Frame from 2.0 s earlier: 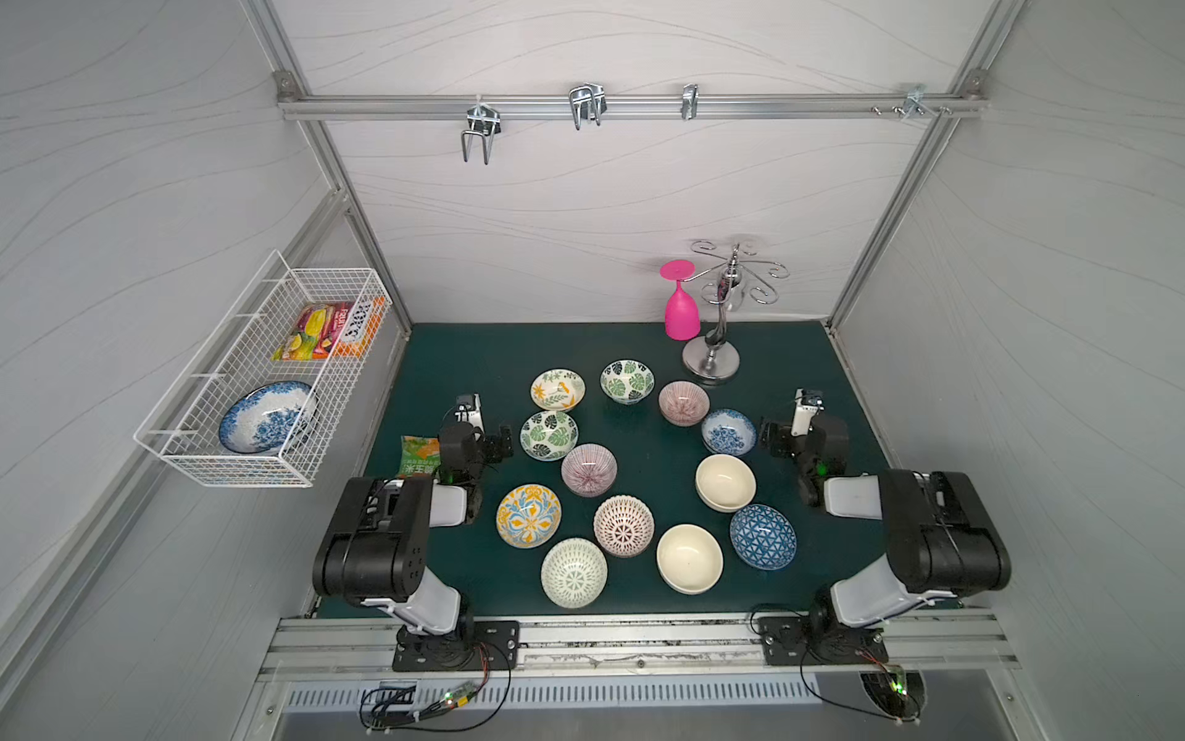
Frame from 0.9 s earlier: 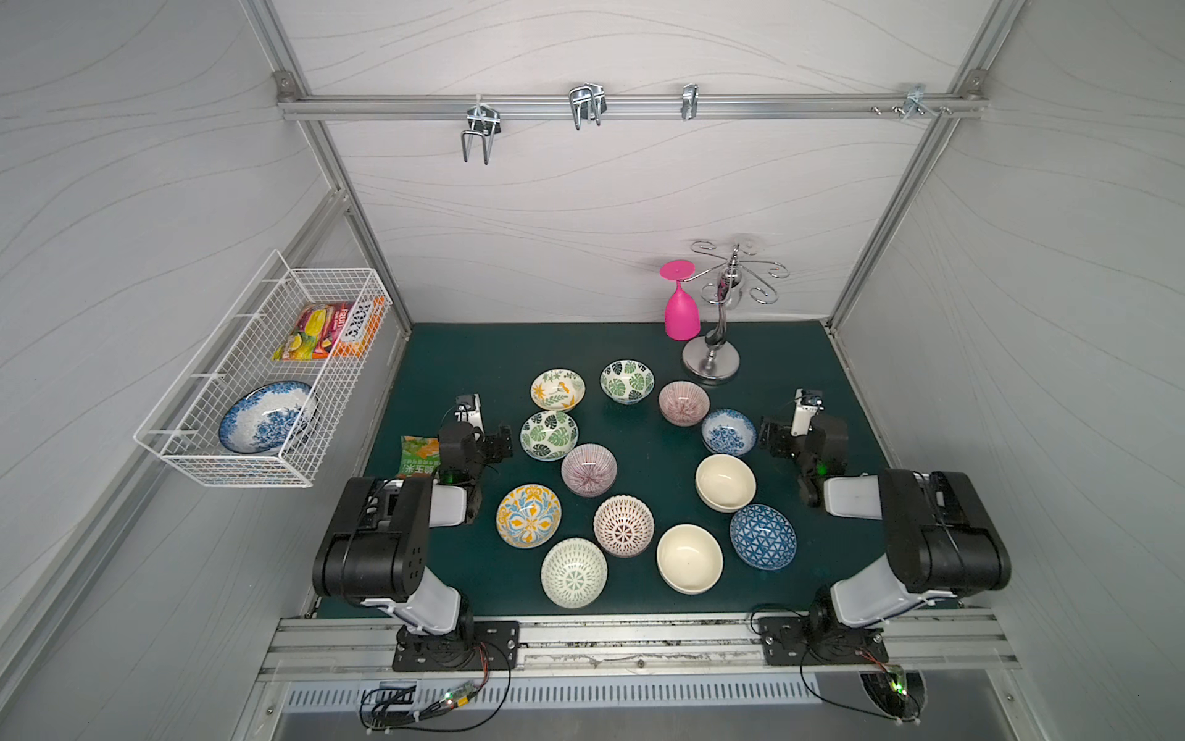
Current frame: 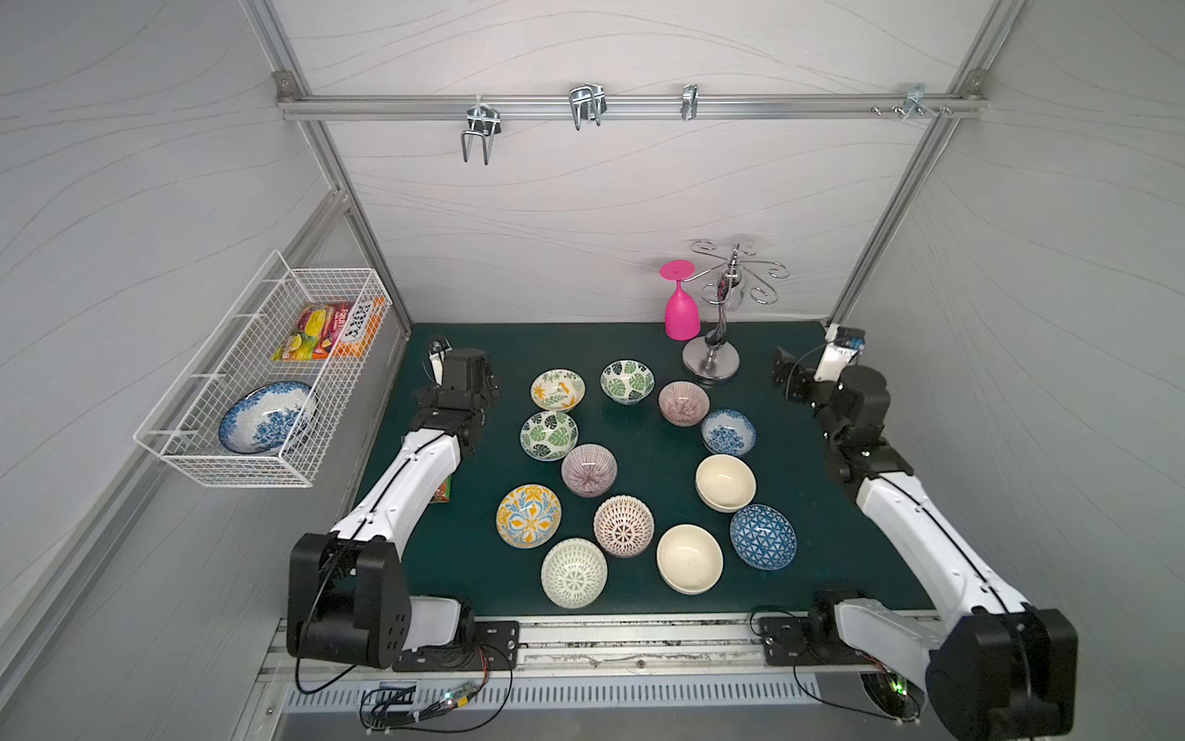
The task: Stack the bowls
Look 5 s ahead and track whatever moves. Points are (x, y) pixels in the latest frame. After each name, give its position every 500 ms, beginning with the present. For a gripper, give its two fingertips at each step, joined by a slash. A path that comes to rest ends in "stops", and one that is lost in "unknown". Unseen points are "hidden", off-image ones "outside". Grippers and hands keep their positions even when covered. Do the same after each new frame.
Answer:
pink patterned bowl: (589, 471) (589, 471) (589, 471) (589, 471) (592, 469) (595, 467) (618, 452) (612, 432) (604, 425) stops
left gripper: (491, 372)/(496, 391) (481, 383)/(496, 417) (502, 413)/(513, 446) (520, 430)/(527, 468) (522, 433)/(528, 472) (519, 433)/(526, 472) (518, 433)/(526, 472) (518, 433)/(526, 472) (518, 433)/(526, 472) (518, 433)/(526, 472) (532, 436)/(542, 466)
right gripper: (772, 380)/(778, 352) (698, 422)/(694, 402) (622, 446)/(622, 424) (611, 454)/(617, 443) (612, 456)/(619, 449) (616, 457)/(622, 453) (637, 445)/(643, 441) (628, 423)/(633, 419) (617, 414)/(622, 411) (616, 409)/(623, 403) (676, 381)/(683, 371)

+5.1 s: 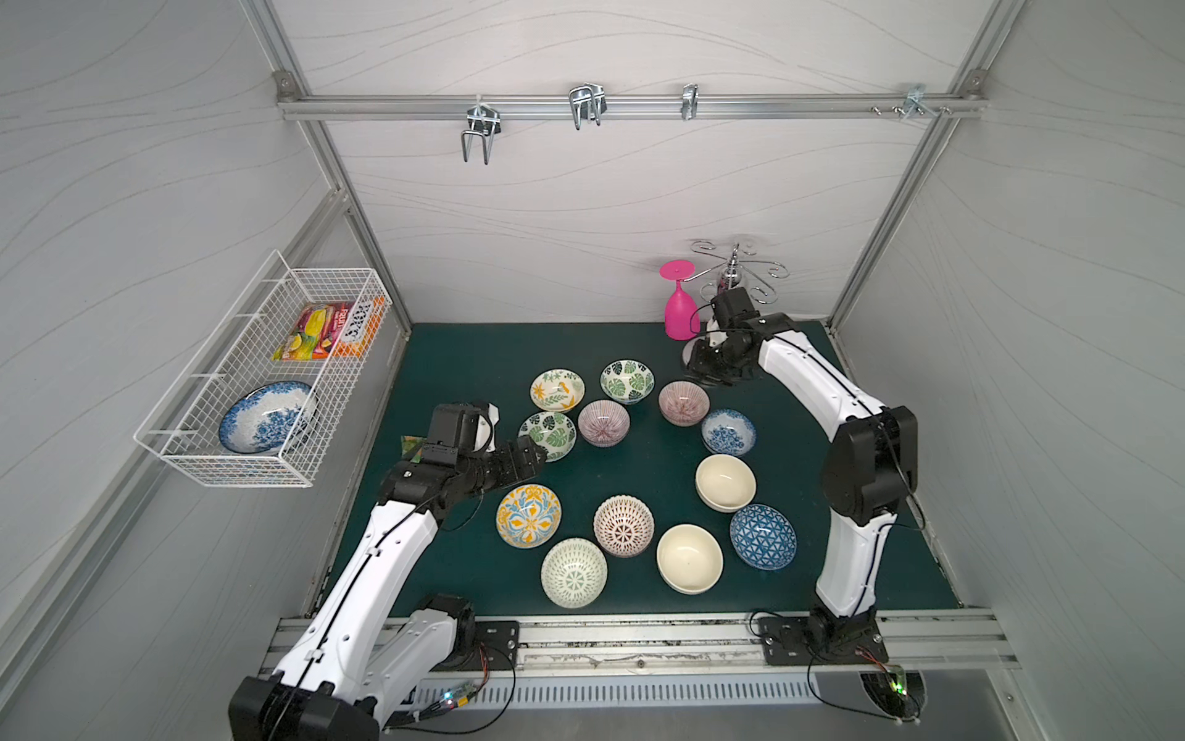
pink patterned bowl: (683, 404) (683, 404) (685, 402) (684, 401) (682, 401) (681, 400) (677, 399) (637, 398) (616, 408) (606, 417) (604, 419)
right gripper: (691, 374)/(698, 363) (692, 388)/(703, 382) (694, 391)/(702, 385) (696, 389)/(702, 384) (697, 386)/(703, 382) (696, 389)/(701, 386) (693, 391)/(699, 387) (655, 393)/(660, 389) (634, 401)/(639, 398) (622, 410)/(628, 406) (619, 410)/(626, 402)

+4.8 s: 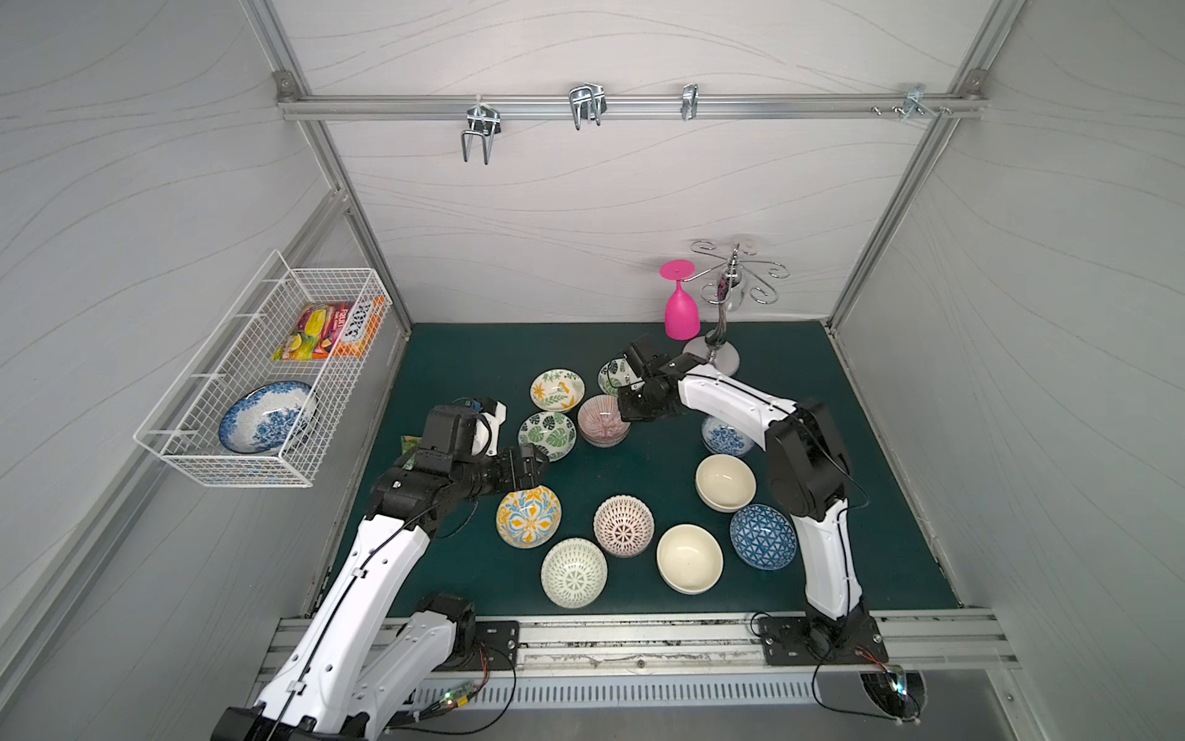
blue and white floral bowl: (728, 433) (728, 433) (728, 433) (728, 433) (726, 429) (687, 410) (663, 419) stops
left gripper: (539, 448)/(546, 478) (539, 448)/(546, 478) (564, 459)/(565, 492) (568, 467)/(567, 504) stops
right gripper: (618, 411)/(626, 408) (620, 408)/(626, 395) (725, 412)/(732, 399) (748, 429)/(757, 421) (744, 431)/(750, 426) (705, 412)/(711, 408) (680, 418)/(685, 414) (671, 421)/(680, 412) (724, 409)/(733, 385) (776, 487)/(792, 465) (779, 537)/(798, 524)

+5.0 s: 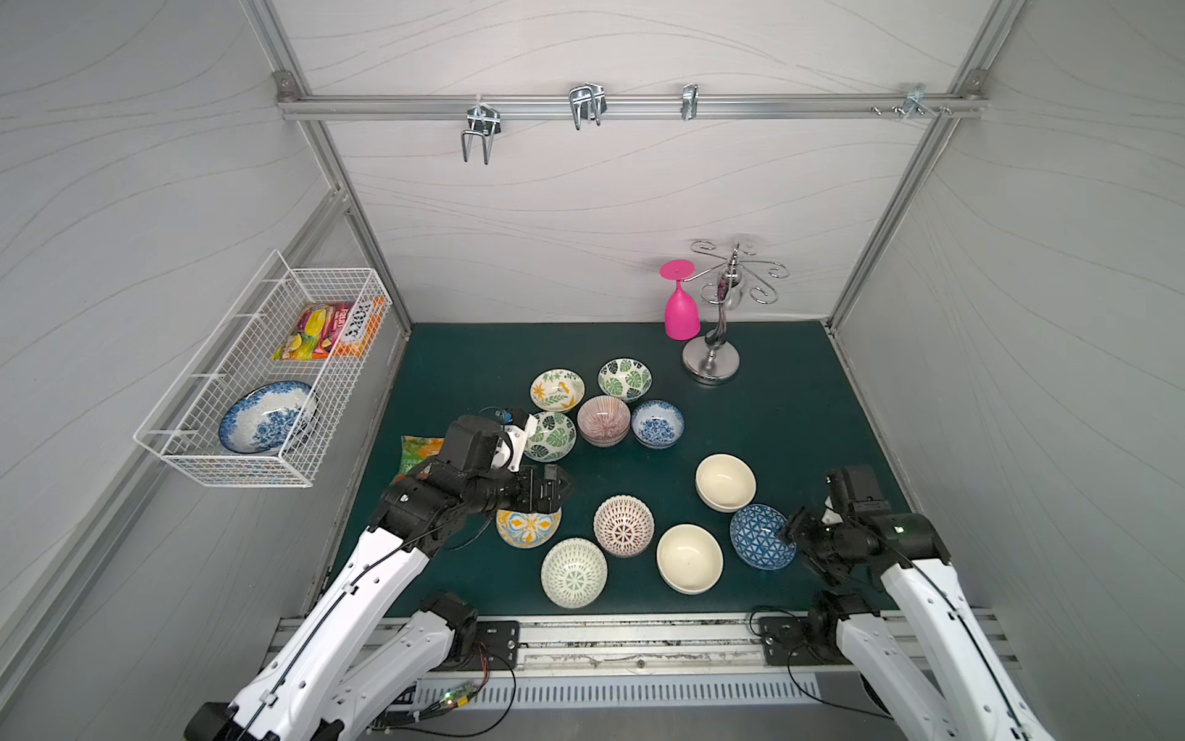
dark blue patterned bowl: (763, 537) (763, 537) (762, 536) (763, 527) (766, 501) (707, 438) (668, 404) (662, 408) (658, 415) stops
right gripper: (779, 537)/(798, 524) (781, 543)/(795, 536) (781, 546)/(791, 545) (784, 541)/(793, 540) (787, 520)/(796, 518) (730, 449)/(737, 446) (691, 409)/(696, 405) (683, 409)/(688, 405) (677, 414)/(683, 410) (675, 415)/(684, 408) (724, 424)/(736, 407)

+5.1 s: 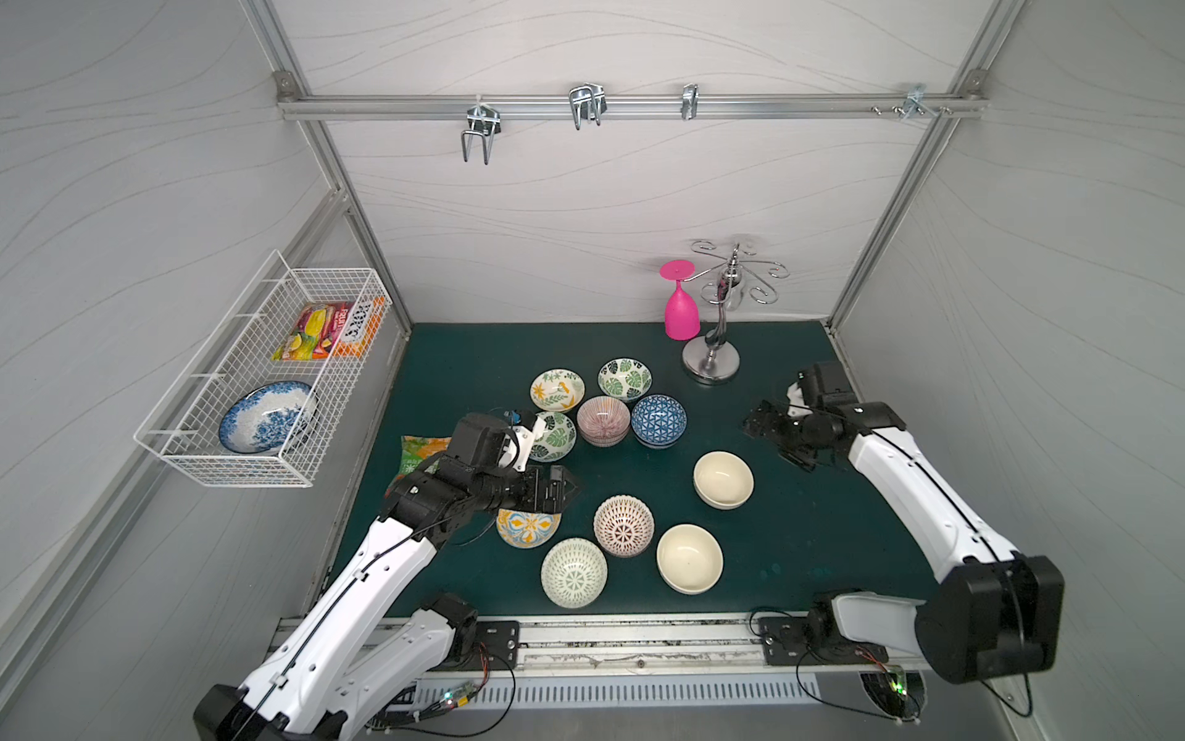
plain cream bowl: (722, 480) (722, 480) (724, 478) (733, 471) (733, 421) (715, 421) stops
left gripper: (568, 471)/(565, 509) (560, 468)/(556, 508) (547, 464)/(544, 505) (537, 467)/(535, 509) (541, 467)/(537, 511) stops
right gripper: (746, 428)/(759, 408) (743, 468)/(759, 452) (746, 486)/(756, 481) (752, 484)/(759, 480) (752, 430)/(759, 426) (728, 417)/(737, 411) (727, 420)/(739, 408) (729, 430)/(743, 404) (742, 477)/(752, 451) (702, 521)/(712, 498) (699, 535)/(711, 522)

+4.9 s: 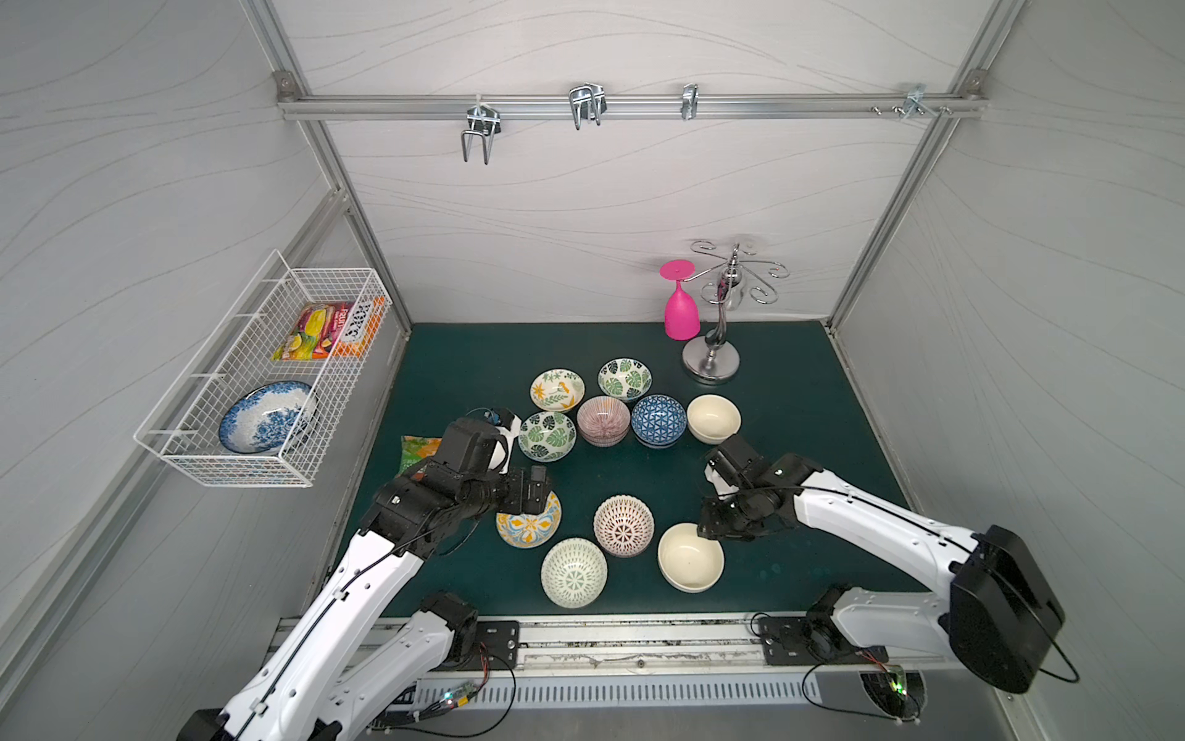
plain cream bowl: (689, 558) (689, 558) (690, 547) (706, 518) (723, 449) (726, 410) (719, 409) stops
right gripper: (698, 534)/(711, 519) (701, 539)/(711, 530) (710, 541)/(718, 534) (729, 521)/(735, 513) (743, 453)/(749, 446) (743, 412)/(748, 405) (735, 408)/(741, 402) (732, 408)/(739, 399) (731, 401)/(742, 390) (683, 466)/(685, 439) (643, 510)/(650, 491)

